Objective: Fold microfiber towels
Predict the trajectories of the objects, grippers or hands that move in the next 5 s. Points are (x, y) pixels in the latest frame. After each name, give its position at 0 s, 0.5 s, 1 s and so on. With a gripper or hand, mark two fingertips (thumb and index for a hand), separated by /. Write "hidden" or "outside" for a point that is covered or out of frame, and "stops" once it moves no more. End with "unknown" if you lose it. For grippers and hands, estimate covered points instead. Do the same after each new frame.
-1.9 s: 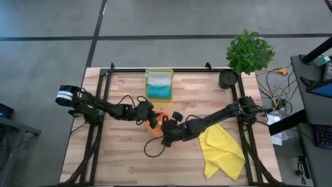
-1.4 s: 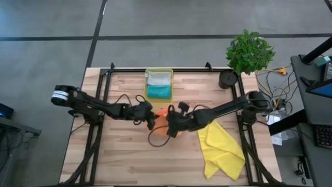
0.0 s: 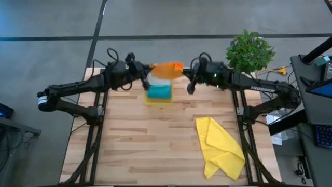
orange microfiber towel: (167, 71) (168, 101) (172, 123) (173, 130) (173, 128) (173, 127) stops
robot's left gripper: (155, 65)/(155, 65) (155, 114)/(155, 114) (165, 143)/(165, 143) (164, 145)/(164, 145) (161, 135)/(161, 135) (161, 126)/(161, 126) (162, 120)/(162, 120) (161, 115)/(162, 117) (162, 116)/(164, 121) (162, 126)/(164, 131) (165, 134)/(166, 140)
robot's right gripper: (182, 71)/(182, 71) (182, 113)/(182, 113) (189, 134)/(189, 134) (187, 142)/(187, 142) (186, 132)/(186, 132) (187, 125)/(187, 125) (187, 120)/(187, 120) (187, 116)/(188, 115) (186, 122)/(187, 117) (190, 139)/(186, 132) (187, 135)/(184, 128)

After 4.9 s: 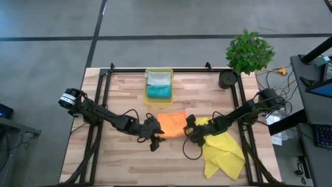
orange microfiber towel: (173, 125) (174, 126) (176, 127) (175, 127) (173, 126) (167, 111) (161, 96) (158, 80) (159, 66) (160, 69) (159, 79)
hand on the left: outside outside outside outside outside outside outside outside (123, 178)/(125, 172) (127, 184)/(126, 180) outside
hand on the right: outside outside outside outside outside outside outside outside (194, 177)/(195, 169) (192, 183)/(191, 178) outside
robot's left gripper: (164, 133)/(166, 139) (169, 136)/(169, 142) (170, 133)/(170, 139) (166, 133)/(166, 138) (163, 136)/(163, 137) (159, 122)/(159, 122) (148, 95)/(148, 95) (144, 73)/(144, 73) (147, 56)/(147, 56) (147, 61)/(147, 61) (148, 83)/(148, 83)
robot's right gripper: (188, 135)/(184, 128) (187, 131)/(186, 128) (186, 137)/(186, 136) (186, 136)/(186, 136) (185, 134)/(185, 134) (184, 119)/(184, 119) (172, 90)/(172, 90) (168, 75)/(168, 75) (171, 55)/(171, 55) (170, 66)/(170, 66) (170, 82)/(170, 82)

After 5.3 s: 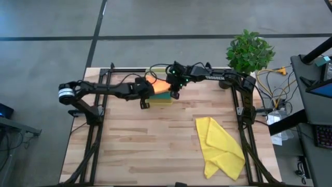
orange microfiber towel: (159, 85) (159, 91) (158, 94) (158, 94) (157, 95) (157, 95) (158, 96) stops
robot's left gripper: (149, 92)/(149, 92) (151, 98)/(151, 98) (148, 101)/(148, 101) (148, 95)/(148, 100) (143, 88)/(144, 91) (144, 90)/(145, 92) (148, 99)/(149, 101) (148, 98)/(149, 100) (143, 92)/(144, 94) (154, 113)/(154, 113) (154, 109)/(154, 109)
robot's right gripper: (169, 89)/(169, 89) (168, 97)/(168, 97) (168, 100)/(168, 100) (169, 102)/(169, 99) (166, 101)/(166, 100) (165, 103)/(165, 103) (166, 90)/(166, 90) (171, 92)/(171, 92) (172, 84)/(172, 84) (188, 103)/(188, 103) (201, 114)/(201, 114)

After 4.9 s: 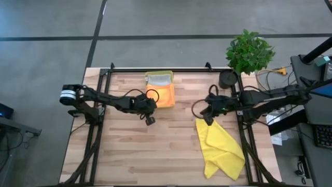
yellow microfiber towel: (219, 148) (219, 148) (219, 148) (219, 148) (219, 148) (219, 148) (219, 148) (216, 146) (208, 142) (202, 139) (195, 137)
robot's left gripper: (154, 110)/(154, 110) (155, 105)/(155, 105) (174, 111)/(174, 111) (192, 122)/(194, 123) (190, 121)/(194, 122) (194, 122)/(198, 123) (198, 123)/(201, 124) (200, 124)/(200, 124) (193, 120)/(193, 120) (183, 123)/(183, 123) (179, 117)/(179, 117)
robot's right gripper: (199, 113)/(199, 113) (204, 115)/(204, 115) (205, 120)/(205, 119) (213, 132)/(213, 131) (220, 139)/(220, 137) (220, 140)/(220, 139) (222, 143)/(222, 142) (216, 132)/(216, 130) (204, 128)/(204, 125) (193, 118)/(194, 114) (181, 116)/(182, 112)

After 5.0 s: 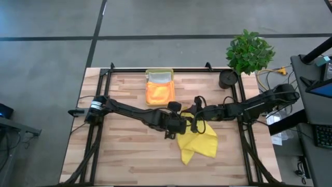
yellow microfiber towel: (195, 137) (192, 136) (189, 135) (186, 134) (186, 134) (186, 134) (186, 134) (185, 133) (182, 132) (180, 131) (177, 129)
robot's left gripper: (179, 117)/(179, 117) (173, 116)/(173, 116) (173, 116)/(173, 116) (173, 115)/(173, 115) (172, 115)/(172, 115) (172, 115)/(172, 115) (172, 115)/(172, 115) (171, 114)/(171, 114) (169, 112)/(169, 112) (166, 110)/(166, 110) (165, 108)/(165, 108)
robot's right gripper: (181, 116)/(182, 112) (180, 114)/(181, 109) (179, 109)/(180, 105) (179, 115)/(178, 110) (179, 119)/(178, 116) (177, 116)/(177, 113) (176, 118)/(175, 115) (173, 111)/(173, 108) (174, 111)/(174, 108) (173, 109)/(173, 106) (176, 106)/(176, 103)

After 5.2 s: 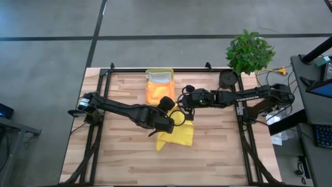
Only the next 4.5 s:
yellow microfiber towel: (176, 128) (168, 124) (168, 125) (168, 125) (168, 123) (171, 133) (176, 146) (180, 160) (177, 155) (176, 151)
robot's left gripper: (165, 107)/(165, 107) (165, 102)/(165, 102) (164, 101)/(164, 101) (164, 100)/(164, 100) (158, 101)/(158, 101) (158, 123)/(158, 123) (161, 155)/(161, 155) (156, 151)/(156, 151) (153, 135)/(153, 135) (152, 123)/(152, 123)
robot's right gripper: (176, 106)/(177, 103) (177, 101)/(178, 99) (177, 105)/(178, 103) (178, 112)/(178, 111) (190, 110)/(190, 110) (205, 123)/(205, 123) (214, 152)/(214, 152) (207, 150)/(207, 150) (199, 134)/(199, 134) (193, 124)/(193, 124)

